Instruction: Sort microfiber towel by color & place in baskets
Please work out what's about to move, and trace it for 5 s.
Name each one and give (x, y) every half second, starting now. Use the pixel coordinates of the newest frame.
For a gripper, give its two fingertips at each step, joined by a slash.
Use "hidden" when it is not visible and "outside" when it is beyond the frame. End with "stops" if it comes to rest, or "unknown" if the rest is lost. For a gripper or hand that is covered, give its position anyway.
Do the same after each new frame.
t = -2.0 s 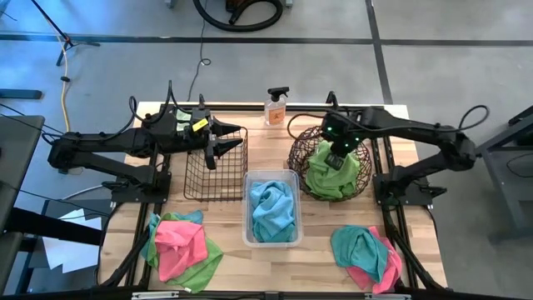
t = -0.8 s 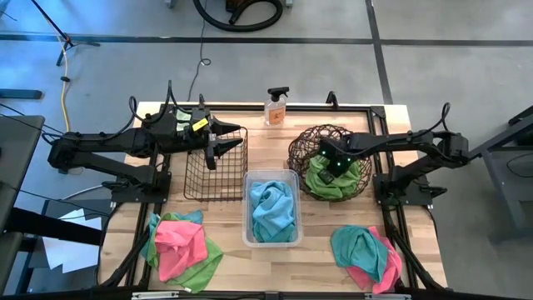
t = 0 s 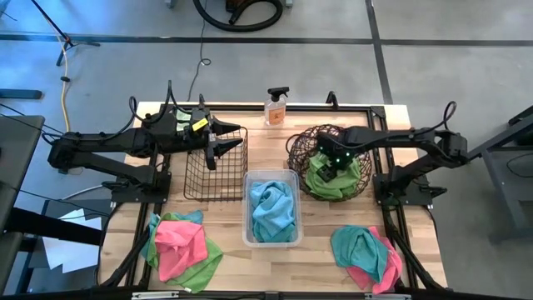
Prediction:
pale green microfiber towel: (188, 133) (188, 133) (188, 133) (188, 133) (188, 133) (188, 133) (188, 133) (188, 133) (188, 133) (188, 130) (185, 119)
robot's left gripper: (241, 127)/(243, 139) (241, 127)/(243, 139) (241, 129)/(243, 141) (241, 131)/(243, 143) (225, 117)/(231, 126) (171, 116)/(183, 116) (170, 132)/(180, 127) (176, 133)/(183, 124) (180, 138)/(187, 130) (187, 135)/(187, 135) (177, 113)/(177, 113)
robot's right gripper: (328, 177)/(336, 170) (328, 163)/(335, 154) (318, 139)/(323, 130) (299, 142)/(300, 130) (298, 142)/(299, 130) (298, 135)/(301, 124) (298, 136)/(300, 125) (297, 142)/(300, 131) stops

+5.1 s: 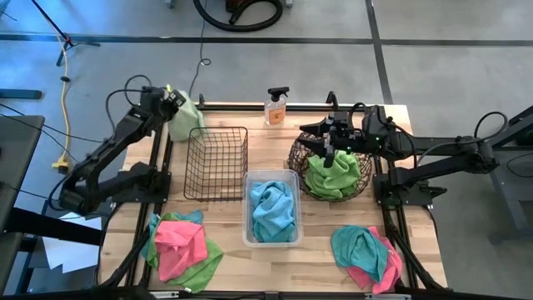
pale green microfiber towel: (185, 117) (182, 90) (191, 87) (213, 127) (227, 148) (243, 148) (286, 143) (326, 141) (324, 155) (322, 165) (321, 166)
robot's left gripper: (176, 105)/(176, 105) (170, 76)/(170, 76) (176, 70)/(176, 70) (193, 117)/(193, 117) (213, 134)/(213, 134) (229, 129)/(229, 129) (287, 130)/(287, 130) (325, 122)/(325, 122) (338, 151)/(338, 151) (323, 149)/(323, 149) (316, 155)/(316, 156)
robot's right gripper: (298, 140)/(299, 129) (299, 138)/(299, 127) (300, 138)/(300, 126) (306, 144)/(301, 131) (308, 157)/(302, 142) (315, 153)/(309, 138) (342, 134)/(336, 118) (358, 130)/(352, 112) (368, 128)/(362, 110) (360, 132)/(354, 115) (359, 132)/(353, 115)

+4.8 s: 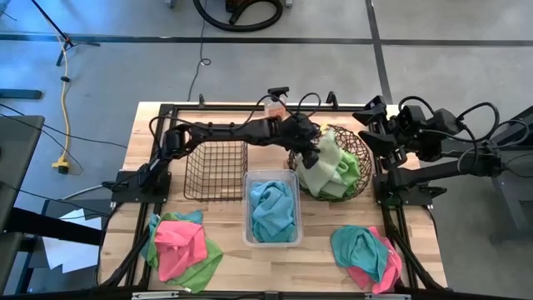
robot's left gripper: (319, 150)/(319, 150) (312, 160)/(314, 164) (313, 154)/(318, 165) (305, 145)/(309, 157) (292, 117)/(297, 129) (253, 133)/(254, 147) (225, 130)/(224, 144) (224, 132)/(223, 145) (205, 195)/(203, 210) (174, 232)/(170, 249) (176, 233)/(172, 248)
robot's right gripper: (359, 132)/(354, 115) (357, 131)/(352, 115) (356, 132)/(351, 115) (356, 132)/(350, 116) (352, 135)/(346, 119) (348, 137)/(343, 121) (322, 139)/(321, 124) (313, 145)/(313, 130) (313, 145)/(312, 130) (311, 148)/(311, 133) (310, 151)/(310, 137)

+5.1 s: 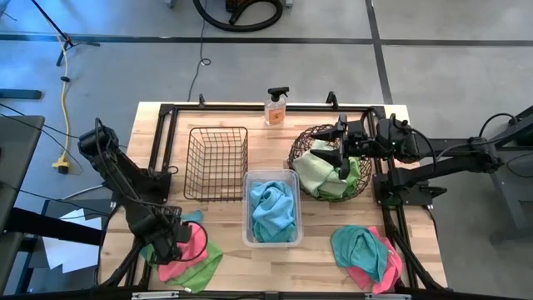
pink microfiber towel: (179, 247) (181, 250) (190, 220) (199, 191) (217, 171) (242, 161) (244, 153) (229, 147) (214, 141) (215, 148) (220, 157)
robot's left gripper: (175, 231)/(172, 246) (173, 237)/(172, 240) (169, 237)/(169, 237) (188, 187)/(188, 187) (223, 145)/(223, 145) (250, 129)/(250, 129) (257, 137)/(257, 137) (253, 134)/(253, 134) (209, 118)/(209, 118) (217, 126)/(217, 126) (214, 135)/(214, 135)
robot's right gripper: (310, 151)/(310, 137) (310, 152)/(310, 138) (310, 152)/(310, 138) (310, 152)/(310, 138) (307, 143)/(307, 129) (299, 145)/(298, 130) stops

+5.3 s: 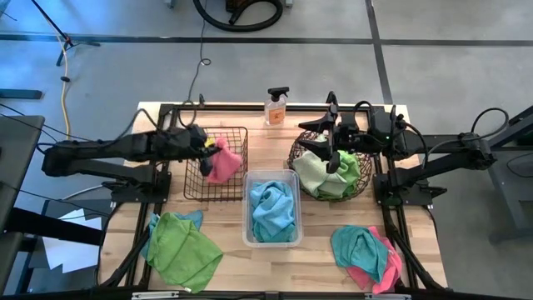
robot's left gripper: (221, 147)/(221, 147) (221, 160)/(222, 160) (216, 164)/(220, 173) (222, 149)/(227, 162) (228, 116)/(228, 133) (240, 126)/(241, 143) (239, 131)/(239, 147) (235, 133)/(235, 149) stops
robot's right gripper: (298, 141)/(299, 127) (298, 142)/(299, 127) (297, 144)/(298, 129) (297, 144)/(298, 129) (297, 144)/(298, 130) (297, 144)/(298, 130) (297, 144)/(298, 130) (298, 150)/(297, 137) (320, 214)/(319, 207) (352, 244)/(362, 236) (358, 240)/(367, 230)

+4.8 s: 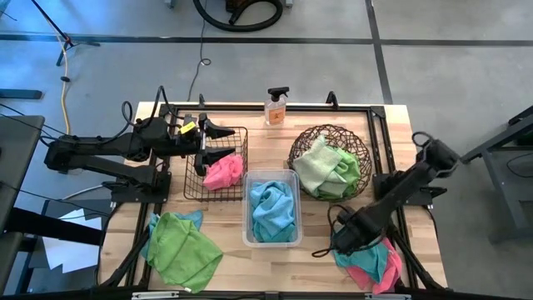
teal microfiber towel: (360, 250) (361, 251) (362, 245) (341, 216) (311, 195) (286, 188) (276, 189) (276, 196) (274, 204) (274, 209) (273, 210)
robot's left gripper: (235, 133)/(235, 149) (235, 133)/(235, 148) (235, 133)/(235, 148) (229, 126)/(230, 141) (222, 123)/(222, 138) (218, 121)/(217, 137) stops
robot's right gripper: (357, 241)/(367, 232) (360, 241)/(369, 231) (365, 238)/(366, 238) (354, 210)/(354, 210) (315, 174)/(315, 174) (299, 170)/(299, 170) (283, 183)/(283, 183) (274, 191)/(274, 191) (266, 204)/(266, 204) (268, 207)/(268, 207) (269, 212)/(269, 212)

